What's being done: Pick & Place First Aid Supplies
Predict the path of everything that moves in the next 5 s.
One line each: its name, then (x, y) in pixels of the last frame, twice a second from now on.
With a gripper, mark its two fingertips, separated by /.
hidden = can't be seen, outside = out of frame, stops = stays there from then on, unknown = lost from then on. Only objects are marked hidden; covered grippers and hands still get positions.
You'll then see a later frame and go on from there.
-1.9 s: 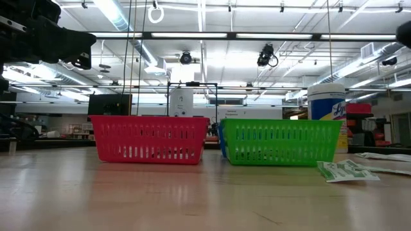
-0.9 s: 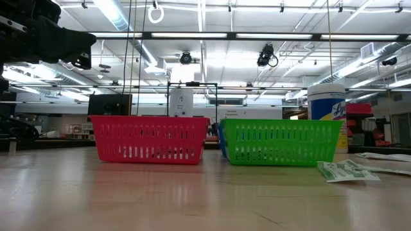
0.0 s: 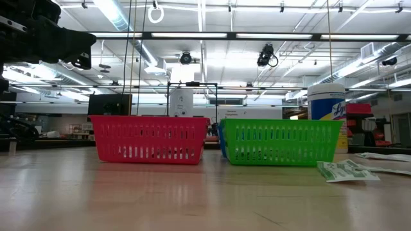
pale paper dressing packet: hidden hidden hidden hidden (302, 80) (290, 127) (283, 156) stops
robot's right gripper: outside outside outside outside (301, 78)/(290, 82) (303, 85)/(290, 92) (273, 89)/(266, 98) (264, 92)/(270, 99) (317, 103)/(326, 106) (355, 123)/(369, 123) (373, 138)/(391, 137)

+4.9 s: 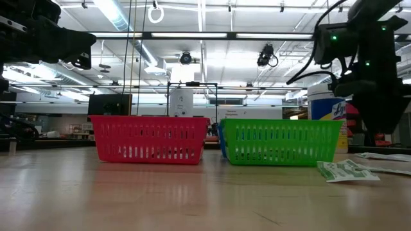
white gauze packet: (387, 157) (387, 157) (387, 157) (387, 157) (387, 157) (387, 157) (387, 157) (387, 157) (381, 156) (356, 155) (344, 156)
robot's right gripper: (371, 135)/(388, 134) (373, 148)/(389, 146) (375, 152)/(390, 149) (364, 141)/(377, 138) (351, 130)/(355, 130) (375, 132)/(377, 131) (385, 139)/(386, 139) (383, 151)/(383, 151) (374, 159)/(374, 159) (344, 159)/(344, 159) (328, 153)/(328, 153)

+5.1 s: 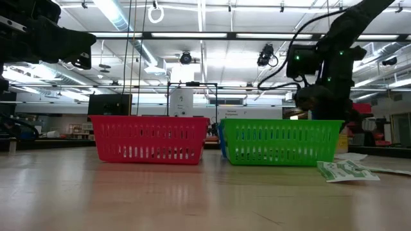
white gauze packet: (342, 157) (342, 157) (342, 157) (342, 157) (342, 157) (342, 157) (341, 156) (340, 156) (340, 154) (339, 142) (328, 111)
robot's right gripper: (325, 146)/(325, 146) (324, 125)/(324, 126) (339, 127)/(345, 130) (343, 142)/(356, 144) (336, 154)/(351, 151) (339, 162)/(356, 160) (341, 162)/(355, 161) (346, 162)/(353, 162) (345, 160)/(352, 160) (340, 147)/(347, 149) (333, 119)/(339, 123)

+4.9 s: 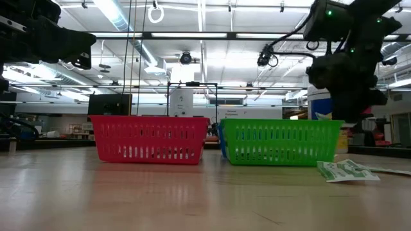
white gauze packet: (335, 120) (298, 77) (273, 67) (263, 79) (263, 137) (262, 151) stops
robot's right gripper: (335, 125)/(341, 129) (305, 82)/(307, 88) (270, 59)/(268, 66) (278, 91)/(274, 96) (289, 89)/(277, 101) (289, 80)/(282, 91) (302, 98)/(297, 101) (337, 129)/(309, 126) (332, 144)/(307, 141) (334, 159)/(308, 156) (334, 161)/(317, 159)

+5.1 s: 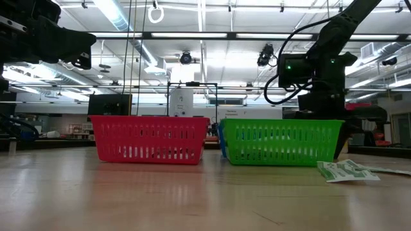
narrow white bandage packet: hidden hidden hidden (275, 74) (272, 60) (272, 65) (275, 101) (265, 137) (261, 142) stops
robot's right gripper: (333, 161)/(319, 160) (327, 154)/(316, 153) (316, 133)/(306, 131) (278, 84)/(273, 84) (260, 50)/(258, 55) (258, 48)/(255, 57) (265, 91)/(261, 99) (267, 99)/(262, 108) (270, 94)/(261, 111) (288, 46)/(274, 70) (371, 17)/(309, 31)

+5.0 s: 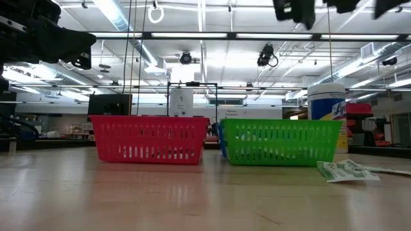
robot's right gripper: (371, 17)/(309, 31) outside/(356, 25) outside/(387, 67) outside outside/(389, 132) outside/(394, 162) outside/(379, 169) outside/(384, 173) outside/(394, 175) stops

